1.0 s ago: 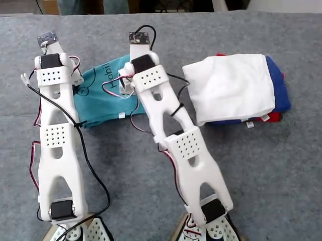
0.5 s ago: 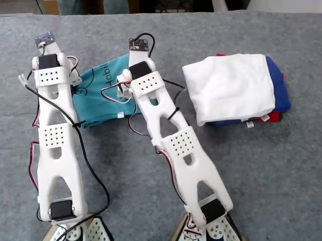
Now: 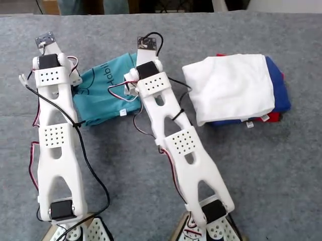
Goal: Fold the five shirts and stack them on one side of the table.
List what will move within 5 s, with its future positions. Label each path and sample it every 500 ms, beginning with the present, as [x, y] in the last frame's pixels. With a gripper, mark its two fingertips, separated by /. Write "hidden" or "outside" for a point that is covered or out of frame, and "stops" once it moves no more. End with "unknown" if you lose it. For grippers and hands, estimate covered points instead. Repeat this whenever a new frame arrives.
teal folded shirt: [108, 89] [109, 89] [113, 88] [114, 88] [114, 87] [116, 82] [130, 58] [199, 59] [234, 69] [238, 80] [238, 83]
left gripper: [74, 91]/[70, 93] [76, 71]/[64, 82] [83, 69]/[63, 80] [85, 78]/[70, 86] [86, 82]/[76, 87] [86, 79]/[81, 82] [100, 54]/[96, 56] [169, 46]/[165, 49] [208, 54]/[203, 57] [207, 55]/[197, 64] [160, 60]/[146, 62]
right gripper: [138, 87]/[142, 87] [139, 86]/[143, 86] [144, 84]/[148, 84] [144, 84]/[148, 84] [144, 81]/[148, 81] [145, 75]/[149, 75] [158, 54]/[163, 54] [229, 57]/[233, 58] [265, 69]/[269, 70] [270, 74]/[277, 81] [255, 70]/[268, 82]

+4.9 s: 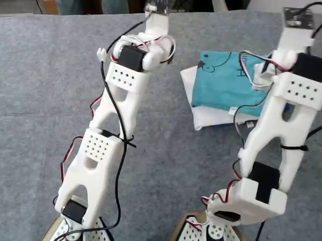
left gripper: [170, 62]/[156, 63] [125, 64]/[110, 67] [101, 111]/[85, 112] [91, 151]/[78, 150] [74, 166]/[65, 165] [65, 168]/[57, 167] stops
right gripper: [264, 61]/[276, 76] [225, 105]/[241, 107] [205, 141]/[219, 139] [196, 160]/[209, 156] stops

